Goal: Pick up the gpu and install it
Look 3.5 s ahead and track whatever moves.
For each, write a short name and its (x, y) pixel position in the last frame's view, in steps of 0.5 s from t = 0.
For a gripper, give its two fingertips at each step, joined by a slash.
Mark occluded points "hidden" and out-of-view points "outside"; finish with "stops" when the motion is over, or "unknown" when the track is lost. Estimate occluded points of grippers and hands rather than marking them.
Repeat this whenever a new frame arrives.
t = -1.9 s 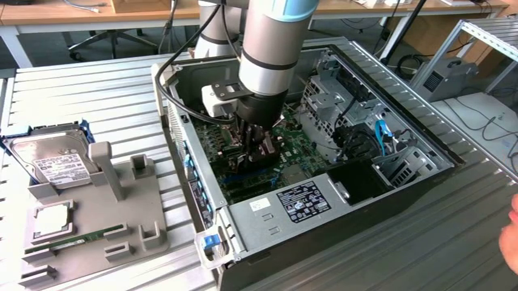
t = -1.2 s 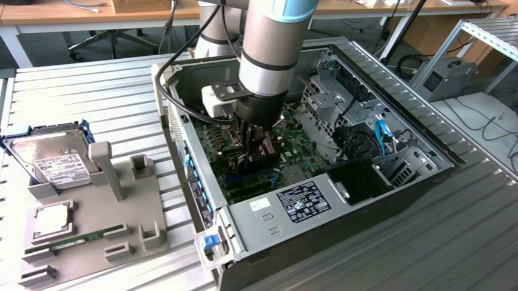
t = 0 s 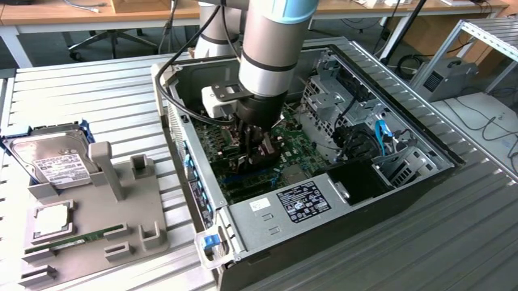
gripper: (244, 154)/(250, 166) (244, 153)/(251, 164) (245, 146)/(252, 158) (246, 142)/(253, 154) (246, 139)/(253, 151) stops

